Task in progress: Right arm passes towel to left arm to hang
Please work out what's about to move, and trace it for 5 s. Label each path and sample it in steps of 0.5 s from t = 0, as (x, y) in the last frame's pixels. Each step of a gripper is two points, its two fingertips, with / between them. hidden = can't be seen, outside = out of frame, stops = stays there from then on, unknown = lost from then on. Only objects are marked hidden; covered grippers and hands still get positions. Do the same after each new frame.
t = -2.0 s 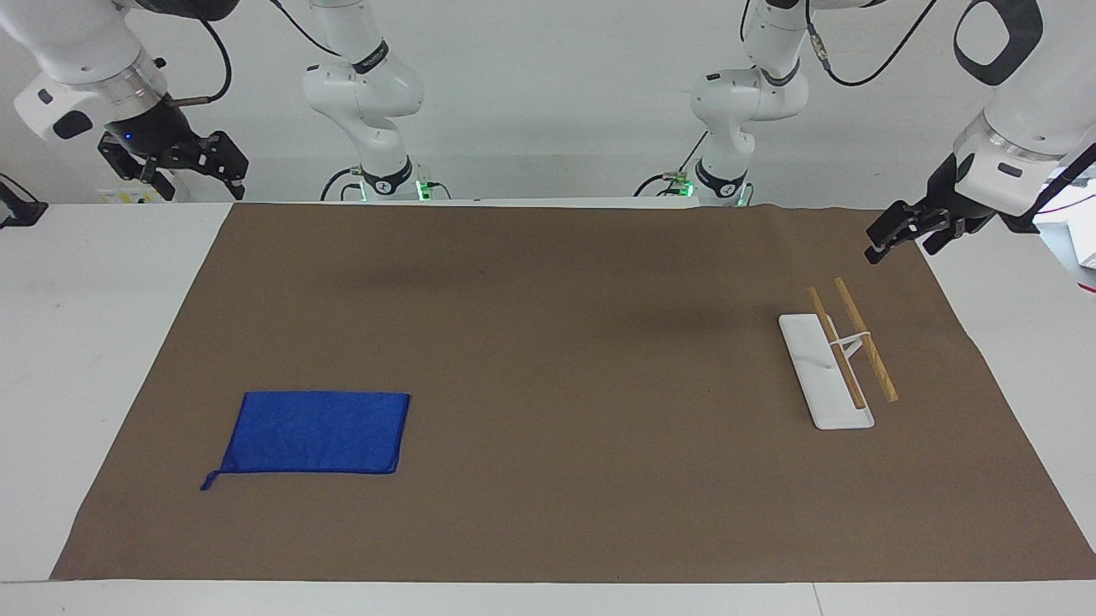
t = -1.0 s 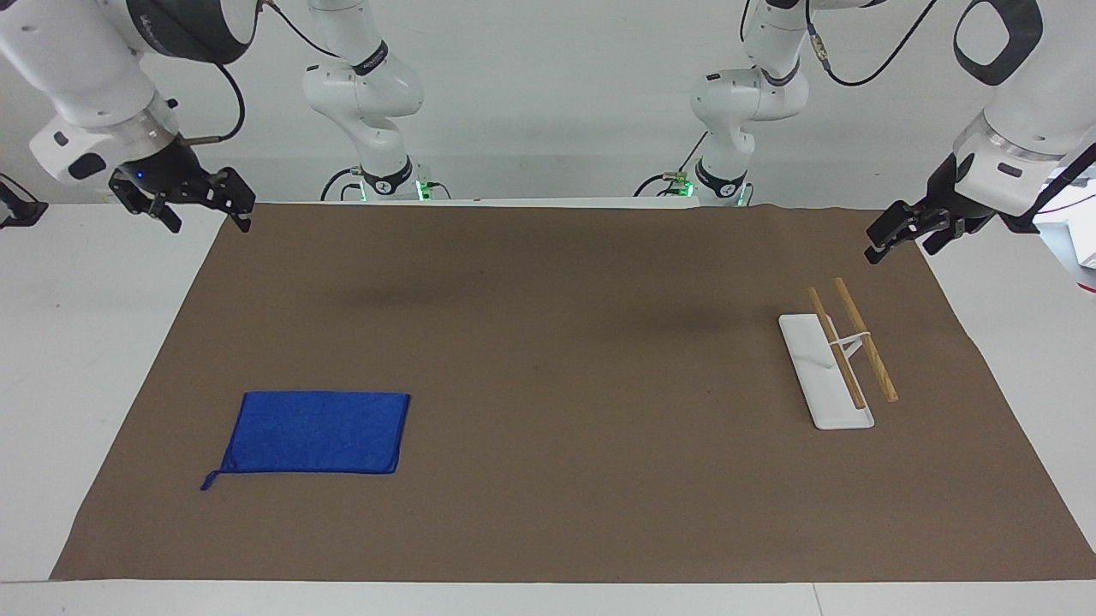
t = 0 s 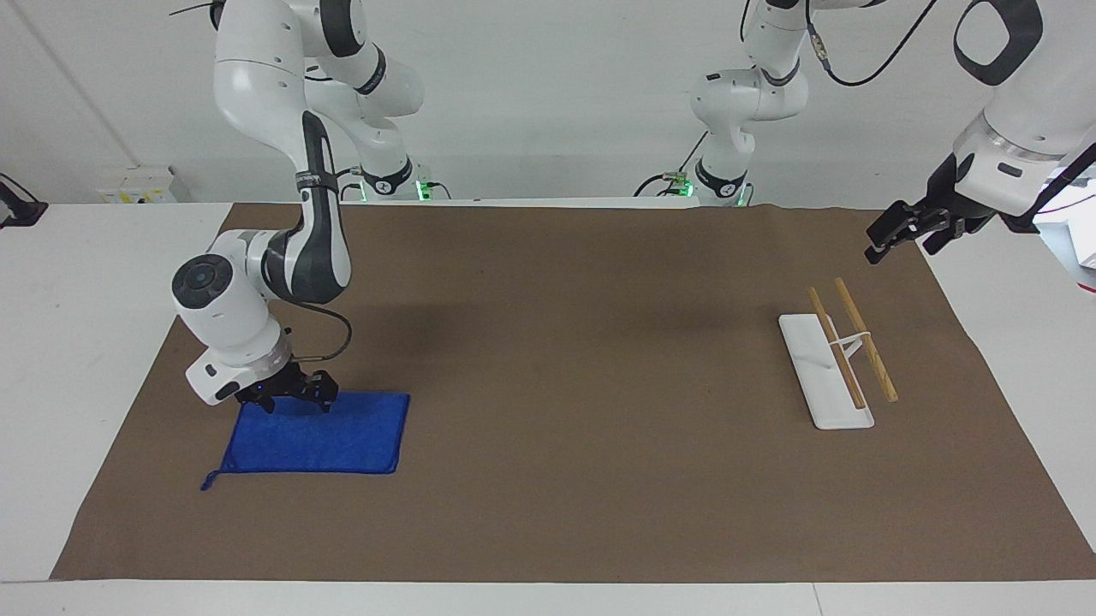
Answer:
blue towel: (317, 431) (317, 431) (317, 431) (317, 431) (320, 427) (349, 408) (439, 342) (522, 316) (588, 300) (611, 292) (611, 291)
robot's left gripper: (876, 258)/(930, 249) (876, 258)/(930, 249) (876, 258)/(930, 249) (872, 256)/(926, 247) (874, 255)/(927, 246) (875, 253)/(927, 243) (881, 259)/(928, 243) (807, 287)/(835, 254) (735, 312)/(750, 276) (681, 329)/(695, 290) (651, 324)/(664, 289)
robot's right gripper: (273, 409)/(325, 408) (282, 413)/(329, 410) (288, 416)/(333, 411) (296, 417)/(333, 413) (314, 415)/(319, 415) (324, 386)/(329, 385) (425, 318)/(429, 318) (508, 294)/(511, 295) (593, 275)/(596, 277) (603, 273)/(606, 275) (606, 269)/(609, 271)

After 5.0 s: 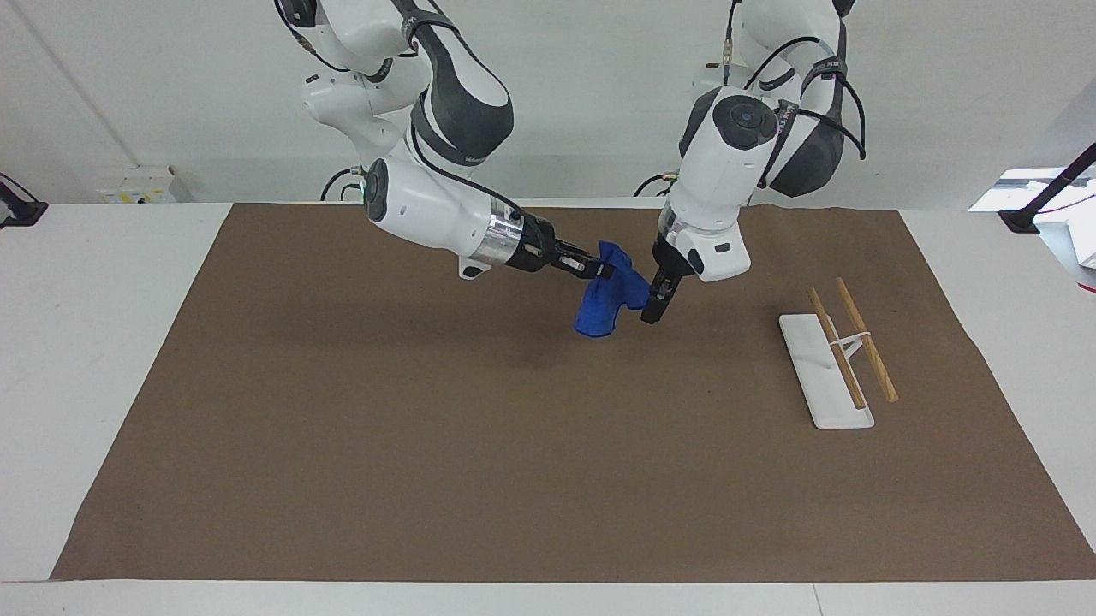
blue towel: (611, 291) (611, 291) (613, 293) (638, 325) (678, 336) (743, 330) (800, 341) (856, 352) (873, 358) (865, 361) (851, 370)
robot's left gripper: (649, 323)/(662, 290) (643, 312)/(648, 298) (646, 305)/(646, 304) (647, 307)/(648, 306) (694, 308)/(694, 307) (781, 297)/(781, 296) (874, 314)/(874, 313) (944, 333)/(944, 333) (960, 328)/(960, 327) (930, 338)/(931, 336) (959, 340)/(963, 311)
robot's right gripper: (606, 269)/(609, 271) (606, 269)/(609, 271) (606, 270)/(609, 272) (601, 265)/(623, 276) (525, 311)/(568, 309) (400, 348)/(456, 344) (250, 258)/(311, 262) (227, 204)/(292, 210) (205, 191)/(271, 196) (202, 197)/(267, 204) (194, 205)/(258, 212)

